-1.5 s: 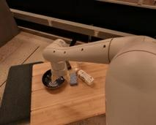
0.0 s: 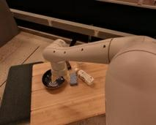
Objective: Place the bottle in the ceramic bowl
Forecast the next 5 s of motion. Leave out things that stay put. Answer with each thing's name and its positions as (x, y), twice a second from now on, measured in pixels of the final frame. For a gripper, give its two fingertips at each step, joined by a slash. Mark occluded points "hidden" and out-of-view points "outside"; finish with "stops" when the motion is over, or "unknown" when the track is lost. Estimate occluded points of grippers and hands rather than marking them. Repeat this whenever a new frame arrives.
robot's right gripper: (54, 84)/(69, 82) (54, 84)/(69, 82) (54, 77)/(69, 75) (58, 74)/(71, 68) (64, 80)/(76, 70) (66, 77)/(77, 69) (80, 72)/(89, 65) (82, 73)/(91, 66) (88, 74)/(96, 69) (87, 80)/(93, 73) (86, 83)/(91, 76)

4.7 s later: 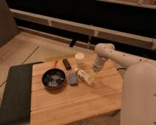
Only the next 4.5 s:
white labeled bottle: (85, 77) (85, 77) (85, 77) (86, 73) (78, 69) (68, 67) (58, 75) (53, 79) (51, 77) (52, 78)
black ceramic bowl: (54, 79) (54, 79) (54, 79) (54, 79) (54, 79) (54, 79) (53, 79) (51, 80) (49, 80) (49, 80)
robot's right gripper: (88, 82)/(93, 75) (84, 83)/(88, 76) (83, 82)/(85, 78) (86, 74)/(87, 74) (80, 66)/(80, 66) (66, 71)/(66, 70) (57, 79)/(57, 78) (53, 84)/(54, 80) (52, 83)/(53, 73) (52, 83)/(54, 72)

